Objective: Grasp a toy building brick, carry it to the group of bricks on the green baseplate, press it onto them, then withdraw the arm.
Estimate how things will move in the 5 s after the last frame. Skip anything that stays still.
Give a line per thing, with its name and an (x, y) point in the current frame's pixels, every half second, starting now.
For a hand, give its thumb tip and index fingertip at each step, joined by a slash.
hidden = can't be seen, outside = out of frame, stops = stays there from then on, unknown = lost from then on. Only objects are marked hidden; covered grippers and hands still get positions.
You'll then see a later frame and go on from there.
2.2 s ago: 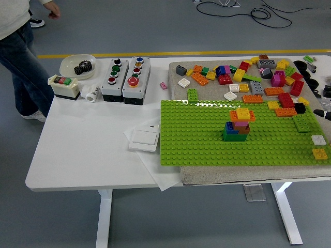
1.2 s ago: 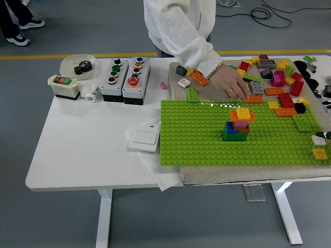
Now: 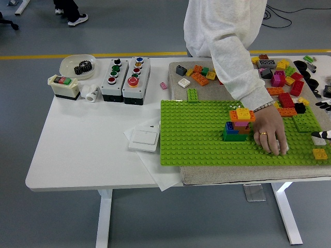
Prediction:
five-fingered robot hand: (312, 134)/(316, 104) (305, 139)/(306, 109) (295, 145)/(294, 115) (282, 150)/(278, 121) (275, 156)/(269, 131) (275, 155)/(272, 135) (275, 155)/(274, 138) (275, 154)/(274, 140) (274, 154)/(275, 142) stops
human hand on the left: (278, 141)/(284, 154) (264, 120)/(271, 133) (220, 29)/(218, 35) (159, 21)/(155, 25) (137, 29)/(133, 32) (137, 34)/(135, 36) (136, 34)/(134, 37) (136, 36)/(133, 39) (136, 38)/(133, 40) stops

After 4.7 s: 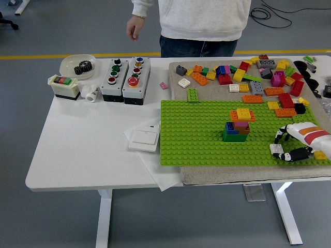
white square toy brick: (277, 149) (275, 149) (275, 141) (276, 130) (278, 110) (264, 99) (252, 103) (255, 104) (255, 105) (253, 106) (250, 108)
five-fingered robot hand: (273, 154)/(276, 143) (272, 154)/(275, 144) (272, 147)/(276, 136) (273, 136)/(278, 124) (276, 117)/(281, 104) (262, 107)/(266, 94) (251, 111)/(254, 97) (253, 112)/(257, 99) (253, 113)/(256, 100) (251, 113)/(254, 101) (248, 115)/(251, 102)
human hand on the left: (136, 38)/(133, 41) (137, 40)/(135, 43) (131, 45)/(129, 48) (132, 51)/(128, 55) (147, 60)/(137, 61) (150, 62)/(138, 61) stops
human hand on the right: outside outside outside (243, 32)/(247, 35) (249, 39)/(257, 46) (231, 68)/(243, 79) (232, 76)/(247, 89) stops

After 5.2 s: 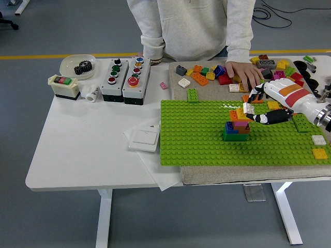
five-fingered robot hand: (247, 115)/(249, 103) (244, 116)/(246, 104) (242, 116)/(244, 104) (243, 118)/(244, 105) (243, 116)/(245, 103) (243, 117)/(244, 104) (243, 117)/(243, 104) (242, 118)/(241, 102) (244, 121)/(236, 88) (245, 124)/(240, 93) (247, 129)/(243, 106)

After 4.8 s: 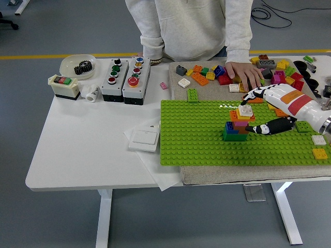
five-fingered robot hand: (246, 128)/(242, 104) (249, 131)/(245, 109) (249, 129)/(247, 109) (247, 129)/(245, 109) (246, 129)/(244, 109) (245, 130)/(243, 110) (245, 131)/(242, 110) (245, 131)/(242, 111) (246, 128)/(244, 107) (248, 127)/(247, 107) (249, 129)/(247, 110)
human hand on the left: (150, 62)/(138, 61) (150, 62)/(138, 61) (150, 62)/(138, 61) (150, 62)/(138, 61) (150, 62)/(138, 61) (150, 62)/(138, 61) (150, 62)/(138, 61) (148, 61)/(136, 61) (120, 29)/(115, 31) (36, 16)/(40, 22) outside
human hand on the right: (231, 78)/(247, 90) (231, 78)/(247, 90) (231, 78)/(247, 90) (231, 78)/(247, 90) (231, 78)/(247, 90) (231, 78)/(247, 90) (231, 78)/(247, 90) (235, 69)/(246, 86) (226, 49)/(229, 58) (96, 29)/(98, 34) outside

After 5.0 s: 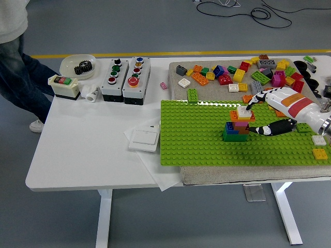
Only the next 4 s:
five-fingered robot hand: (249, 129)/(247, 110) (248, 130)/(247, 110) (249, 131)/(247, 111) (249, 128)/(247, 109) (251, 117)/(251, 97) (259, 89)/(260, 68) (291, 58)/(289, 50) (313, 63)/(298, 45) (326, 68)/(306, 44)

